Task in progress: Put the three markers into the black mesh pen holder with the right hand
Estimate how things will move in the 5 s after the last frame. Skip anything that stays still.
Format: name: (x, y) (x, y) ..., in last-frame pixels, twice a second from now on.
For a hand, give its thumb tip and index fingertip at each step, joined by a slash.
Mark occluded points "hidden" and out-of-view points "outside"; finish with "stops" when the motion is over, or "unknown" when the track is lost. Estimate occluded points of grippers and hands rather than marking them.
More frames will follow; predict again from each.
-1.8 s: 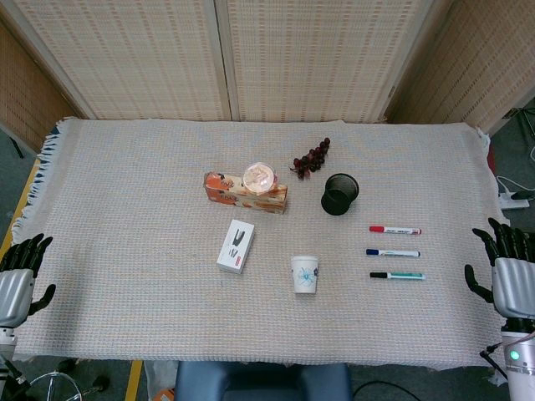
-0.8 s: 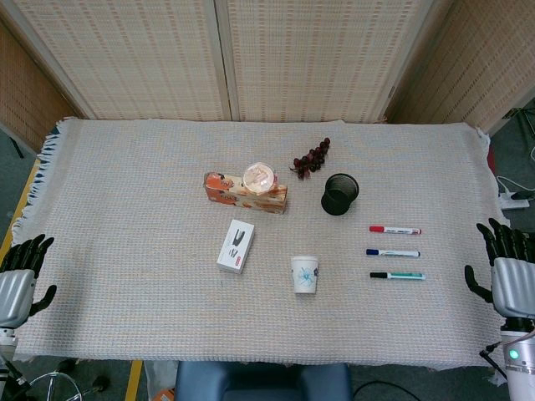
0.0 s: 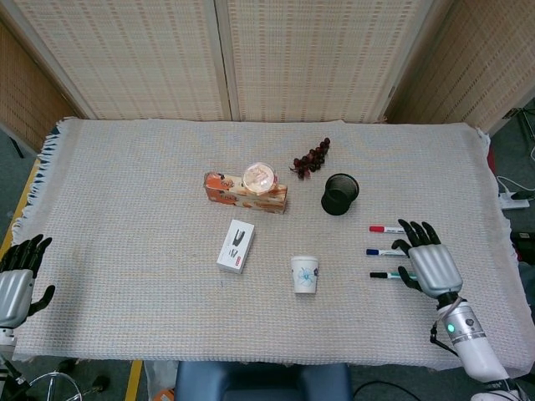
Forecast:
black-capped marker with green label: (398, 276) (398, 276) (398, 277) (399, 276) (400, 262) (377, 227) (349, 183) (346, 180) (338, 185) (343, 190) (343, 190)
right robot hand: (400, 268)/(393, 246) (391, 279)/(384, 259) (390, 281)/(384, 266) (389, 280)/(385, 271) (387, 264)/(384, 256) (366, 229)/(362, 218) (351, 192)/(348, 176) (350, 184)/(348, 167) (358, 212)/(353, 164) (414, 262)/(409, 221) (392, 258)/(389, 236)

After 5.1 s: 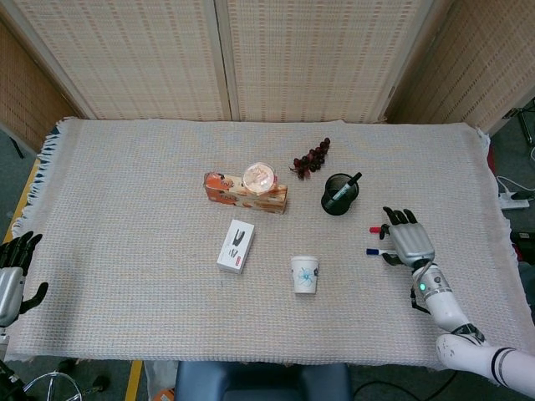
blue-capped marker: (393, 252) (393, 252) (394, 254) (386, 240) (354, 198) (337, 182) (335, 181) (344, 187) (335, 191) stops
right robot hand: (384, 255)/(381, 237) (385, 257)/(381, 242) (382, 258)/(381, 249) (374, 242)/(375, 232) (349, 197)/(352, 187) (333, 180)/(335, 172) (332, 178)/(334, 170) (343, 186)/(346, 177) (350, 188)/(340, 156) (379, 207)/(369, 172) (409, 245)/(400, 211)

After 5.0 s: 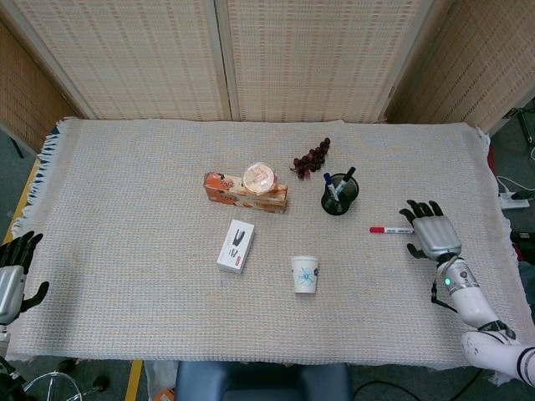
red-capped marker: (395, 231) (395, 231) (395, 233) (392, 228) (363, 204) (344, 182) (337, 178) (342, 186) (341, 192) stops
right robot hand: (409, 245)/(400, 211) (384, 239)/(379, 222) (382, 238)/(380, 227) (378, 231)/(378, 221) (358, 203)/(360, 192) (345, 181)/(345, 167) (335, 174)/(335, 163) (344, 186)/(344, 173) (351, 193)/(343, 161) (346, 203)/(335, 159) (385, 246)/(375, 203)

